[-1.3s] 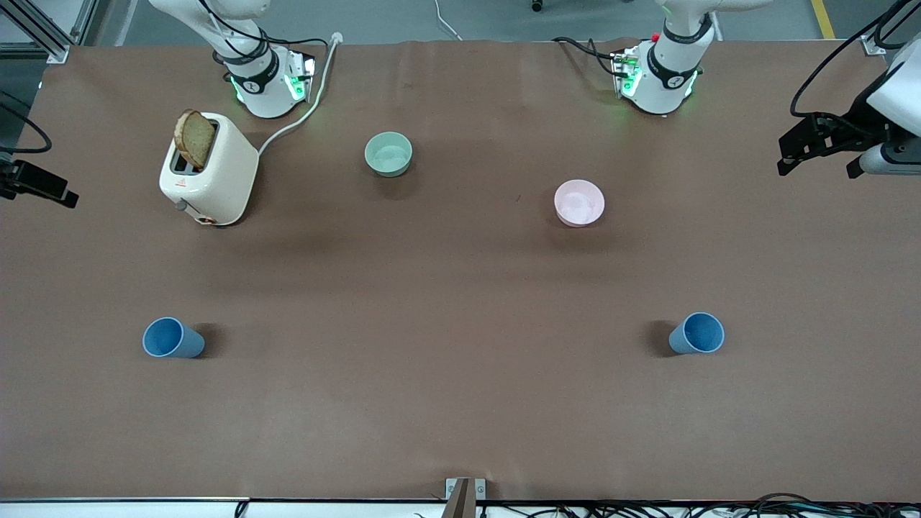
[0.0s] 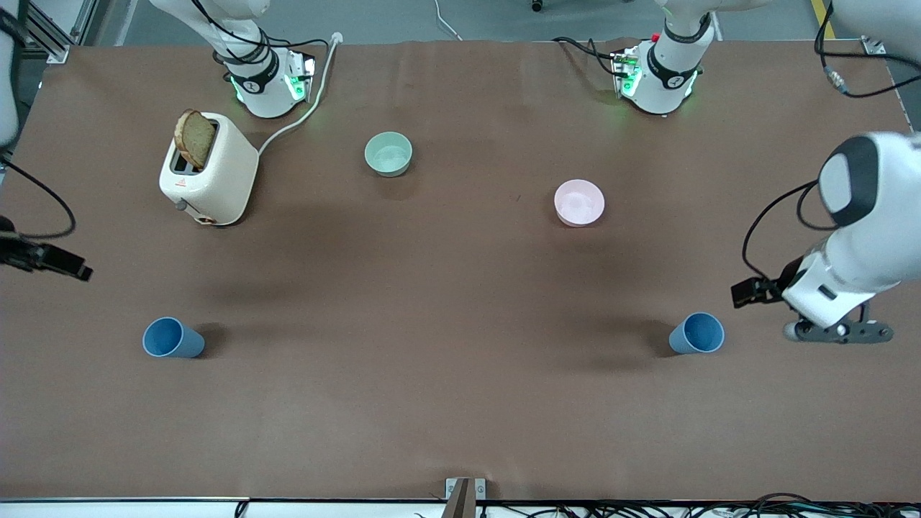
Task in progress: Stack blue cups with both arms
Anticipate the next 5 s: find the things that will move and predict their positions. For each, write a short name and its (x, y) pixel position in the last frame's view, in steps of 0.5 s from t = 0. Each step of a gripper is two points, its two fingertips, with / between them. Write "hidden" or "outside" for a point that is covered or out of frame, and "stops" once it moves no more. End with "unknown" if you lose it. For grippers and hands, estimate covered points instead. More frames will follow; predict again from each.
blue cup: (173, 338) (173, 338) (173, 338) (173, 338) (171, 341) (187, 341) (223, 334) (258, 328) (329, 307) (410, 281) (452, 271)
blue cup: (696, 334) (696, 334) (696, 334) (694, 333) (672, 329) (620, 319) (553, 306) (486, 293) (472, 291) stops
robot's left gripper: (736, 305)/(786, 306) (725, 333)/(765, 332) (711, 331)/(743, 331) (704, 332)/(716, 331) (706, 336)/(708, 336) (584, 298)/(586, 298) (486, 277)/(487, 276) (478, 285)/(488, 279) (478, 304)/(513, 285) (610, 297)/(654, 274) (749, 242)/(807, 231)
robot's right gripper: (40, 264)/(91, 273) (81, 315)/(126, 319) (119, 329)/(159, 332) (135, 334)/(167, 336) (154, 338)/(156, 338) (141, 339)/(143, 339) (146, 329)/(148, 330) (229, 325)/(231, 325) (316, 303)/(318, 303) (416, 259)/(418, 259) (440, 277)/(442, 278)

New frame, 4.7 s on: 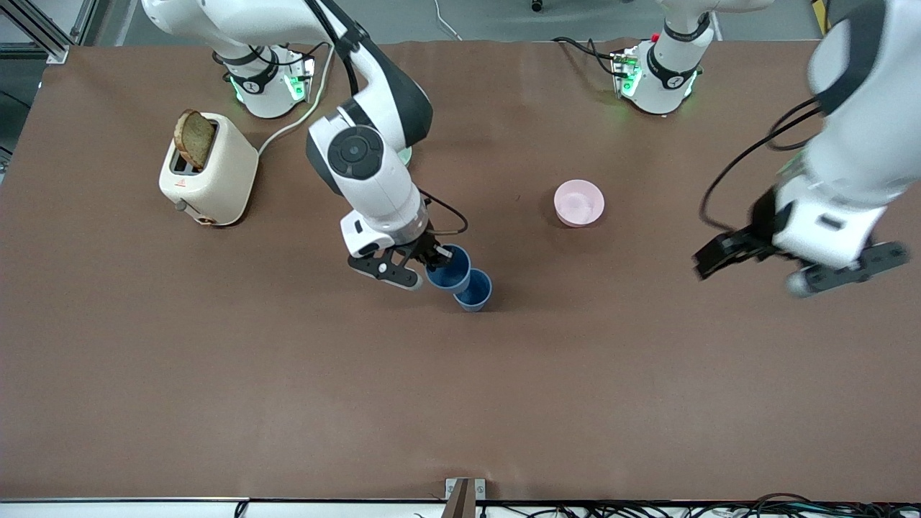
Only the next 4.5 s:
blue cup: (449, 269) (455, 272) (462, 275) (468, 278) (470, 282) stops
robot's left gripper: (702, 272)/(753, 256) (764, 224)/(823, 217) (770, 178)/(830, 175) (764, 174)/(824, 172) (765, 175)/(826, 173) (764, 177)/(824, 175) stops
robot's right gripper: (433, 264)/(435, 265) (446, 276)/(447, 276) (451, 271)/(453, 272) (450, 271)/(453, 272) (442, 266)/(468, 274) (363, 264)/(407, 280) (176, 250)/(225, 266) (65, 211)/(118, 223) (21, 193)/(77, 201) (29, 192)/(85, 199)

